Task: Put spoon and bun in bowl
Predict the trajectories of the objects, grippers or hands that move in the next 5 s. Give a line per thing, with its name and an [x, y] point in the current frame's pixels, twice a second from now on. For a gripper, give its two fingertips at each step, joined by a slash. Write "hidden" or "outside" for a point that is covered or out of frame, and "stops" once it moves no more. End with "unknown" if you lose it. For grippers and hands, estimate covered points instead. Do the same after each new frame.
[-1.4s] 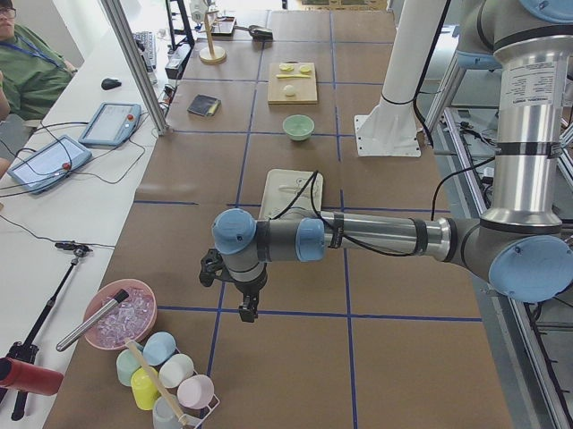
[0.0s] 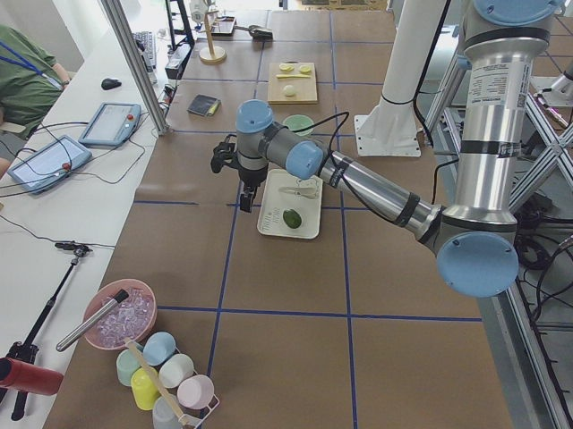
white spoon: [300, 190] [300, 190] [300, 190] [300, 190] [300, 190] [300, 190] [300, 190] [300, 190] [300, 186] [298, 180] [290, 166]
robot's left gripper: [248, 211]/[257, 187] [270, 190]/[275, 168] [281, 188]/[283, 169] [285, 193]/[287, 176] [286, 195]/[287, 181] [286, 194]/[287, 184] [287, 194]/[288, 185] [289, 194]/[290, 186] [291, 191]/[291, 188] [290, 182]/[291, 179] [275, 161]/[276, 158]
robot's right gripper: [282, 7]/[282, 2] [279, 8]/[279, 3] [274, 15]/[275, 11] [273, 22]/[275, 17] [273, 26]/[276, 22] [273, 27]/[276, 23] [272, 29]/[274, 25] [271, 37]/[275, 32] [273, 47]/[277, 42] [275, 62]/[279, 56] [283, 81]/[286, 73]

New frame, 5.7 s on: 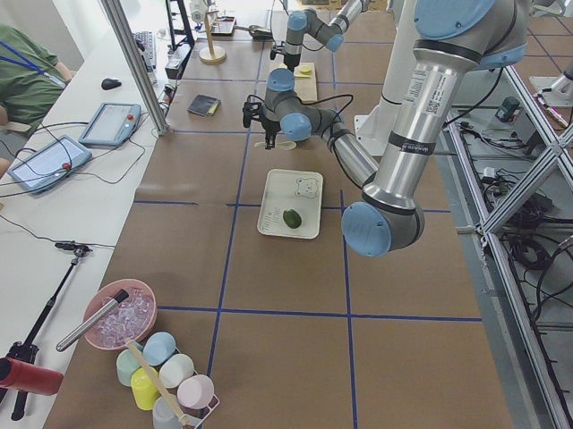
white spoon: [278, 145] [277, 143] [276, 140] [274, 137] [280, 130] [287, 123] [292, 119] [291, 122] stops
robot's left gripper: [268, 149]/[268, 145] [267, 145]/[268, 142] [266, 145]/[266, 142] [265, 140]/[266, 136] [274, 127]/[274, 123] [285, 119]/[285, 115] [285, 120]/[284, 117] [284, 123]/[282, 111] [270, 125]/[271, 107] [249, 135]/[253, 118] [239, 148]/[245, 131]
robot's right gripper: [287, 90]/[290, 81] [287, 92]/[289, 83] [288, 93]/[290, 85] [288, 92]/[289, 89] [283, 85]/[284, 82] [277, 76]/[278, 73] [275, 73]/[276, 71] [275, 73]/[276, 71] [277, 79]/[279, 77] [289, 101]/[291, 99] [299, 116]/[300, 113]

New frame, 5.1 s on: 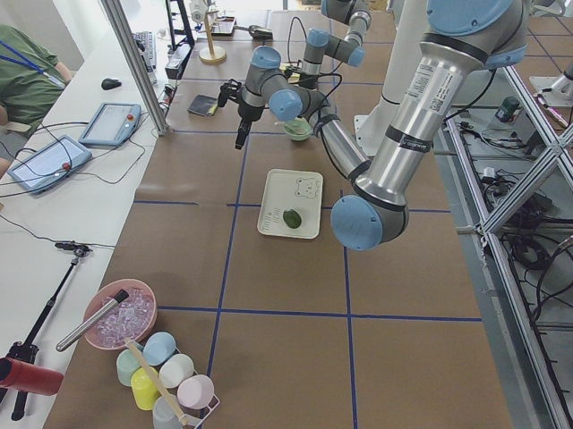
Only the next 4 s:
robot's left gripper: [238, 148]/[244, 131] [238, 150]/[244, 133] [237, 157]/[244, 140] [224, 181]/[234, 162] [219, 230]/[233, 208] [227, 276]/[241, 249] [244, 301]/[257, 272] [258, 310]/[267, 279] [256, 311]/[265, 280]
robot's right gripper: [299, 117]/[301, 114] [297, 117]/[301, 110] [286, 105]/[290, 98] [274, 79]/[276, 70] [273, 43]/[271, 34] [279, 18]/[276, 12] [280, 12]/[277, 6] stops

